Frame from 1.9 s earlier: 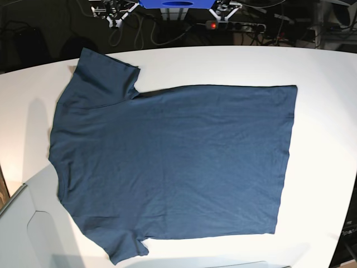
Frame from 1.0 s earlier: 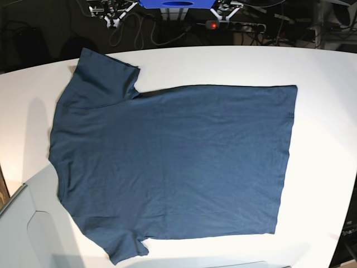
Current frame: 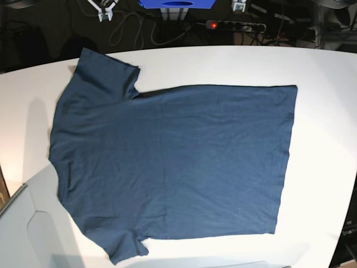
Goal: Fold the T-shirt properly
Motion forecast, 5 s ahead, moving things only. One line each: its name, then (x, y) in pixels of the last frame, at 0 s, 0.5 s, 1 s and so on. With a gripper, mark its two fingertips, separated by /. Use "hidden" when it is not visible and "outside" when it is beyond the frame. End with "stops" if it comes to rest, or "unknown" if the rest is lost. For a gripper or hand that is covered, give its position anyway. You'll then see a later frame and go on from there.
robot's left gripper: outside (245, 9)/(245, 9) (276, 45)/(276, 45) (311, 78)/(301, 79) (325, 90)/(317, 94) (305, 93)/(297, 96) (306, 87)/(297, 92) (291, 91)/(288, 92) (292, 91)/(291, 91) (293, 90)/(292, 90) (294, 89)/(293, 89)
robot's right gripper: (108, 2)/(107, 2) (92, 13)/(91, 13) (74, 39)/(73, 39) (76, 63)/(64, 64) (79, 74)/(61, 75) (79, 73)/(61, 74) (79, 72)/(61, 74) (79, 72)/(61, 74) (82, 80)/(64, 82) (81, 85)/(65, 87) (79, 84)/(79, 84)

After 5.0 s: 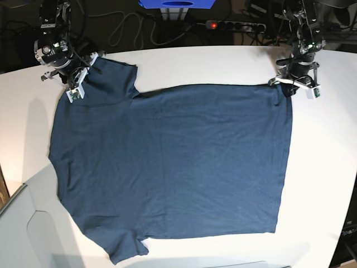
dark blue T-shirt: (166, 157) (162, 155) (160, 161) (161, 172) (161, 175) stops
robot's left gripper: (294, 89)/(293, 89) (304, 92)/(303, 92) (312, 111)/(311, 111) (312, 142)/(311, 142) (308, 145)/(307, 145) (305, 159)/(304, 159) (303, 160)/(302, 160) (308, 159)/(299, 163) (302, 136)/(293, 140) (299, 130)/(291, 135) (293, 132)/(293, 133)
robot's right gripper: (79, 84)/(79, 84) (55, 88)/(54, 88) (59, 119)/(58, 119) (69, 164)/(68, 164) (74, 176)/(74, 176) (73, 184)/(72, 184) (73, 186)/(72, 186) (81, 180)/(63, 186) (82, 171)/(63, 178) (67, 156)/(48, 162) (46, 147)/(29, 149)

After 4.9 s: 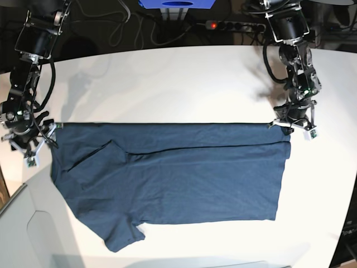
dark blue T-shirt: (161, 176) (161, 176) (160, 173) (159, 170) (159, 180) (158, 170) (156, 155) (155, 137) (155, 121) (156, 114) (156, 114)
robot's left gripper: (293, 132)/(293, 133) (293, 132)/(293, 133) (294, 131)/(293, 131) (301, 134)/(300, 135) (309, 170)/(309, 171) (301, 152)/(300, 152) (292, 119)/(291, 120) (288, 92)/(287, 92) (293, 65)/(292, 65) (294, 63)/(294, 63) (313, 61)/(300, 65)
robot's right gripper: (44, 150)/(27, 152) (53, 141)/(37, 142) (48, 139)/(47, 139) (34, 150)/(33, 150) (35, 195)/(34, 195) (38, 164)/(37, 165) (35, 124)/(34, 124) (36, 104)/(34, 104) (29, 91)/(28, 92) (31, 89)/(26, 91) (35, 94)/(18, 101)

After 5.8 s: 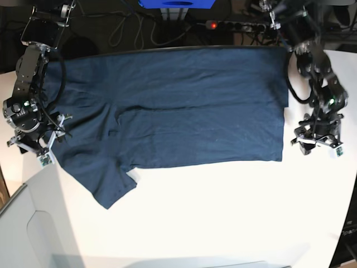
robot's left gripper: (324, 146)/(312, 153) (299, 156)/(286, 162) (294, 158)/(283, 163) (288, 164)/(275, 167) (286, 160)/(274, 163) (293, 160)/(282, 165) (290, 161)/(285, 163) (287, 163)/(287, 163) stops
robot's right gripper: (54, 147)/(36, 153) (55, 143)/(37, 149) (54, 161)/(37, 166) (60, 167)/(43, 172) (60, 167)/(43, 172) (61, 166)/(44, 172) (67, 168)/(51, 172) (74, 181)/(59, 183) (71, 175)/(57, 176) (66, 172)/(65, 172) (58, 171)/(57, 172)

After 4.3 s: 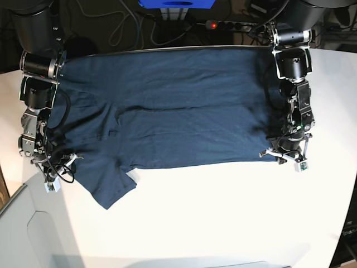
dark blue T-shirt: (156, 114) (156, 113) (156, 104) (155, 97) (154, 91) (155, 89) stops
robot's left gripper: (287, 161)/(287, 161) (287, 157)/(287, 158) (296, 156)/(296, 157) (299, 138)/(298, 138) (302, 119)/(301, 119) (303, 115)/(302, 116) (300, 108)/(299, 108) (296, 103)/(295, 104) stops
robot's right gripper: (68, 172)/(61, 172) (64, 166)/(63, 167) (50, 164)/(49, 164) (43, 153)/(42, 153) (39, 136)/(38, 136) (41, 122)/(40, 122) (44, 111)/(43, 112) (47, 106)/(39, 108) (48, 127)/(35, 131) (68, 148)/(56, 151) (78, 149)/(69, 151)

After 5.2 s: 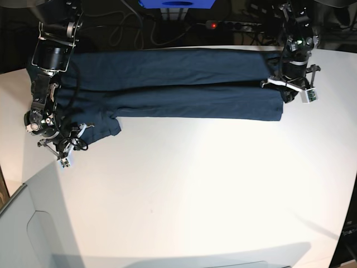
robot's left gripper: (295, 102)/(295, 102) (296, 102)/(296, 102) (297, 103)/(296, 103) (296, 103)/(296, 103) (296, 102)/(295, 103) (295, 99)/(295, 99) (293, 94)/(293, 94) stops
robot's right gripper: (75, 150)/(74, 151) (51, 146)/(50, 147) (49, 107)/(47, 107) (40, 82)/(39, 82) (42, 73)/(41, 73) (41, 88)/(40, 88) (40, 89)/(39, 89) (40, 85)/(39, 85) (42, 80)/(29, 84) (47, 87)/(28, 92) (60, 83)/(43, 88)

